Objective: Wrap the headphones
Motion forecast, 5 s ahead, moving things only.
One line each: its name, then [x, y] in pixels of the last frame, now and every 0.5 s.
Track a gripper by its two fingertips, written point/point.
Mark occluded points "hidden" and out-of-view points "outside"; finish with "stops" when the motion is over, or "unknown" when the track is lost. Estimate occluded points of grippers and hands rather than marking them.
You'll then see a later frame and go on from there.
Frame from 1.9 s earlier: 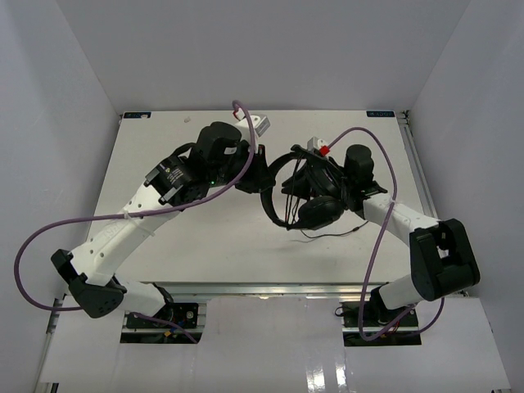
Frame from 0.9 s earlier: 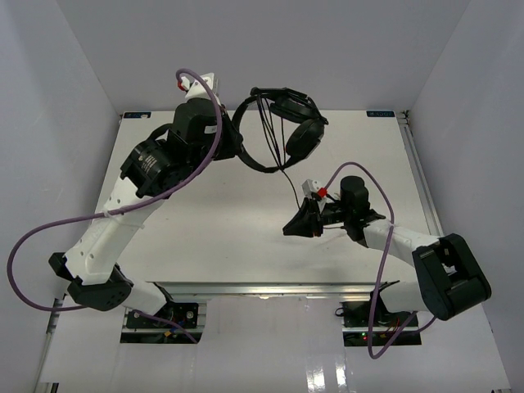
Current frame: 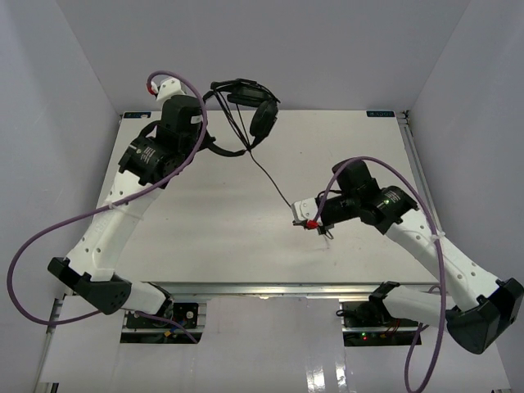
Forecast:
black headphones with cable: [242, 116] [246, 143] [250, 176] [263, 202] [272, 214] [275, 217] [276, 216] [276, 212] [282, 210] [284, 204] [289, 195]
robot's left gripper: [202, 132]/[204, 131] [205, 151]/[207, 150] [213, 188]/[215, 188] [234, 196]/[236, 197] [245, 201]/[247, 202] [250, 203]/[251, 203] [252, 203]/[253, 204] [252, 197]/[253, 197] [258, 194]/[259, 195] [262, 189]/[263, 190] [264, 182]/[266, 183]
robot's right gripper: [293, 223]/[293, 223] [292, 201]/[291, 201] [289, 173]/[289, 173] [280, 162]/[280, 161] [275, 162]/[275, 161] [272, 163]/[272, 162] [272, 161]/[272, 161] [288, 165]/[288, 164] [284, 164]/[284, 163] [277, 170]/[277, 163] [274, 195]/[273, 181]

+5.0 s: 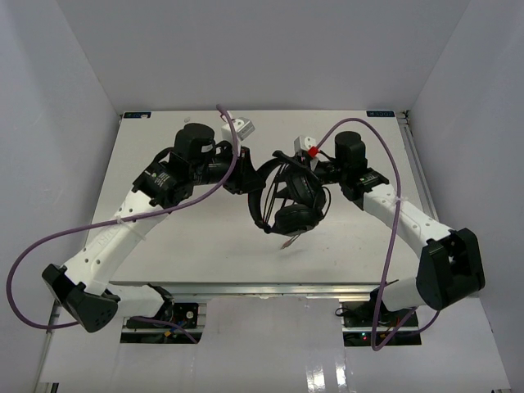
black headphones with cable: [289, 196] [285, 190] [282, 186] [278, 173] [272, 163] [263, 148] [254, 136] [250, 138] [257, 157] [265, 190] [271, 209]
robot's left gripper: [264, 183]/[266, 184] [260, 178]/[261, 179] [254, 176]/[256, 176] [247, 164]/[249, 164] [240, 159]/[241, 159] [230, 153]/[232, 152] [226, 149]/[227, 148] [219, 155]/[220, 154] [219, 167]/[221, 166] [232, 200]/[234, 199] [244, 218]/[246, 218]
robot's right gripper: [274, 194]/[273, 180] [277, 209]/[275, 193] [279, 214]/[276, 198] [278, 217]/[276, 205] [278, 216]/[277, 207] [279, 208]/[279, 208] [285, 210]/[285, 210] [300, 191]/[300, 191] [298, 191]/[298, 191] [297, 210]/[297, 210] [282, 215]/[282, 215]

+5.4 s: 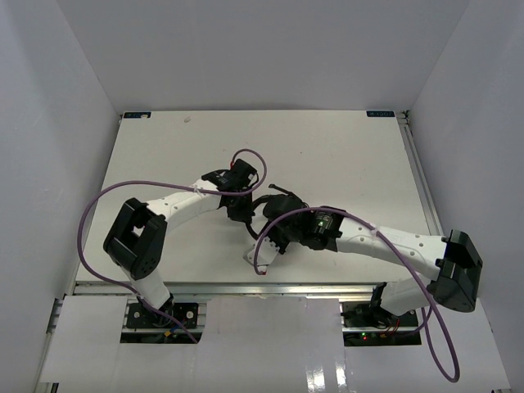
robot's right gripper: [270, 218]/[270, 218] [265, 219]/[265, 219] [278, 206]/[278, 206] [285, 209]/[284, 201] [283, 214]/[280, 200] [282, 212]/[282, 211] [284, 214]/[283, 197] [279, 212]/[279, 208] [282, 212]/[281, 207] [284, 219]/[281, 194] [288, 223]/[283, 196]

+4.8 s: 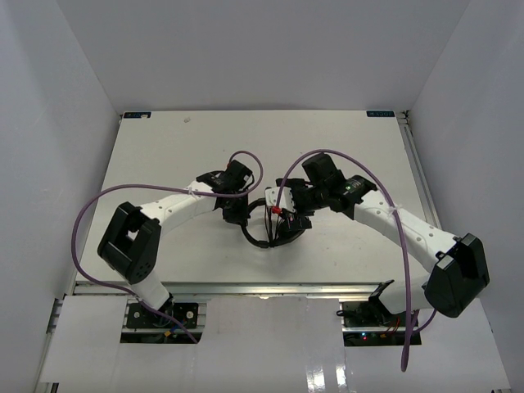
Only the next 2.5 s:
black headphones with cable: [274, 220] [276, 216] [270, 202] [265, 199] stops
robot's left gripper: [244, 224]/[246, 224] [245, 220]/[247, 219] [241, 209]/[242, 209] [231, 202]/[246, 200] [224, 190]/[245, 189] [203, 211]/[224, 223]
robot's right gripper: [286, 224]/[281, 196] [286, 214]/[284, 186] [306, 201]/[307, 171] [326, 228]/[336, 200] [340, 222]/[359, 203] [355, 213]/[381, 203]

